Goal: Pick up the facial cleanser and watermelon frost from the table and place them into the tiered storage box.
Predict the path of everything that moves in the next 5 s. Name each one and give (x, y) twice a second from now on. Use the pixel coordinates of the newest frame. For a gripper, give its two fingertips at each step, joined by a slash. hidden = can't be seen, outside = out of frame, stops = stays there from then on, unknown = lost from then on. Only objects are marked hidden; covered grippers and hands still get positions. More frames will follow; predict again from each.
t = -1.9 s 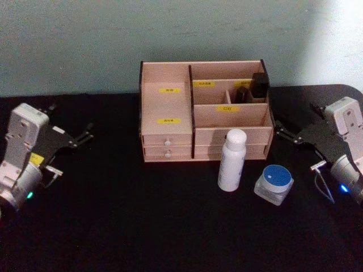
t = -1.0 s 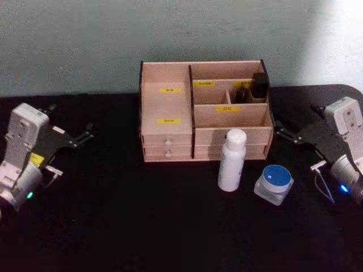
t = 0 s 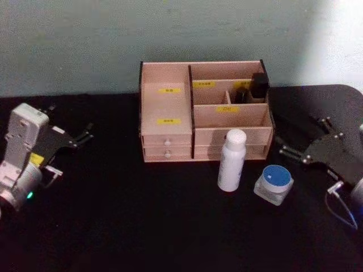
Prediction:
white cleanser bottle: (232, 160) (232, 160) (232, 160) (232, 160) (232, 160) (232, 160) (232, 160) (232, 159) (235, 149) (238, 119) (232, 97)
robot's right gripper: (280, 136)/(312, 114) (253, 166)/(279, 139) (236, 170)/(261, 144) (227, 170)/(249, 144) (221, 167)/(244, 143) (220, 167)/(243, 143) (223, 163)/(240, 146) (225, 161)/(238, 147) (227, 154)/(240, 139) (230, 113)/(246, 99) (223, 84)/(240, 72)

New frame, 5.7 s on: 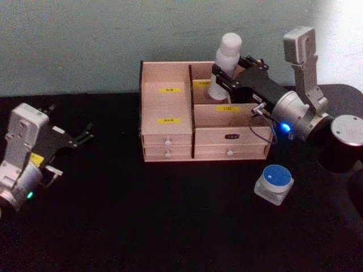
white cleanser bottle: (225, 66) (221, 70) (217, 78) (216, 86) stops
robot's right gripper: (216, 65)/(233, 55) (212, 69)/(228, 59) (210, 78)/(226, 68) (209, 85)/(224, 75) (209, 84)/(225, 74) (205, 88)/(231, 72) (215, 78)/(244, 59) (251, 97)/(280, 76) (268, 127)/(296, 107) (271, 160)/(298, 141) (269, 173)/(294, 154)

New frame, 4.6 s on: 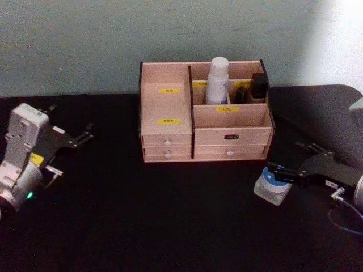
clear jar with blue lid: (274, 185) (274, 185) (274, 185) (274, 185) (274, 185) (274, 184) (273, 183) (264, 169) (242, 147) (220, 132) (201, 122)
robot's right gripper: (271, 164)/(297, 145) (268, 176)/(293, 156) (267, 184)/(291, 164) (267, 185)/(291, 165) (268, 184)/(290, 166) (270, 181)/(287, 167) (270, 181)/(287, 167) (264, 169)/(280, 154) (241, 145)/(256, 128) (214, 125)/(228, 107) (191, 111)/(205, 94)

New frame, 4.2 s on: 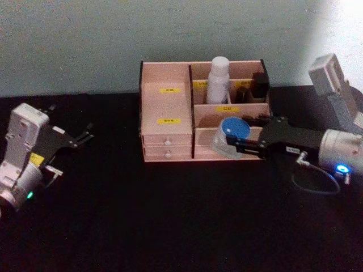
clear jar with blue lid: (231, 138) (212, 128) (194, 117) (178, 109) (175, 108) (172, 107) (170, 107) (169, 109) stops
robot's right gripper: (230, 136)/(244, 119) (205, 120)/(219, 102) (185, 108)/(198, 91) (173, 107)/(187, 90) (168, 105)/(181, 90) (167, 103)/(181, 89) (168, 103)/(182, 88) (165, 106)/(185, 86) (168, 100)/(189, 79) (204, 105)/(225, 84) (273, 97)/(304, 79)

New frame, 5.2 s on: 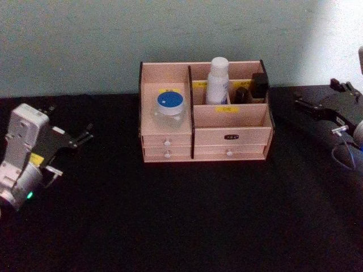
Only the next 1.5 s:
robot's right gripper: (296, 94)/(332, 80) (299, 114)/(335, 105) (299, 117)/(334, 108) (298, 117)/(334, 108)

